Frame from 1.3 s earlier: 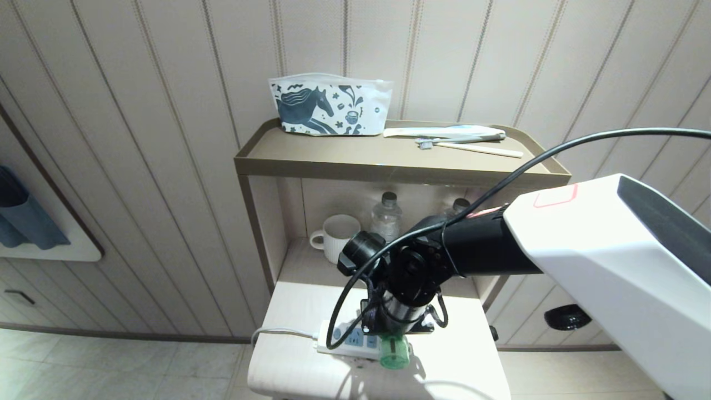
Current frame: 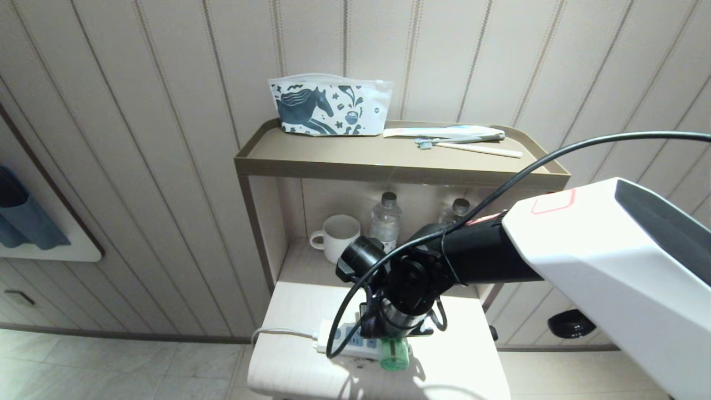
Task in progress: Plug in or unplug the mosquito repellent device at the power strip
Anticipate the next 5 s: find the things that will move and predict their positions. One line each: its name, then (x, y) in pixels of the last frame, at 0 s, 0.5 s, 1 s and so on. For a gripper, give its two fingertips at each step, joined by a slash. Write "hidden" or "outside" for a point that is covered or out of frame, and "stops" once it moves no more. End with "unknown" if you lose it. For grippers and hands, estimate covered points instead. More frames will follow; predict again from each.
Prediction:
robot's right gripper: (374, 334)/(404, 332) (377, 335)/(407, 333) (377, 338)/(407, 335) (381, 345)/(410, 342) (385, 348)/(415, 346) (384, 349)/(414, 347) (382, 349)/(411, 348) (382, 356)/(412, 354) (384, 364)/(414, 361) (383, 362)/(416, 360) (371, 352)/(419, 348)

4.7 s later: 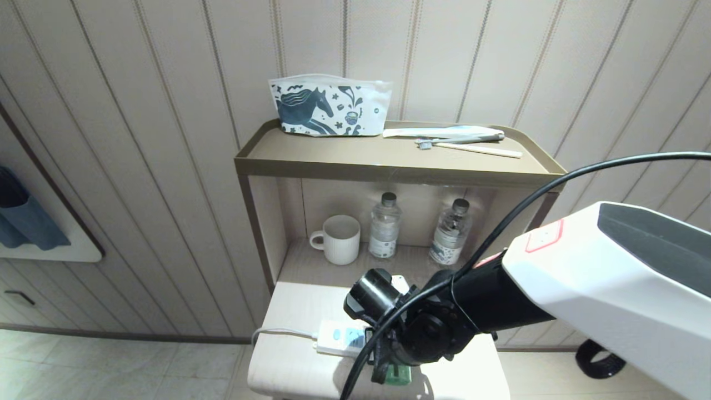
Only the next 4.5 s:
robot's right gripper: (377, 361)/(419, 357) (368, 332)/(419, 328) (381, 322)/(440, 315) (489, 350)/(493, 349) (627, 356)/(630, 357) outside outside outside outside outside

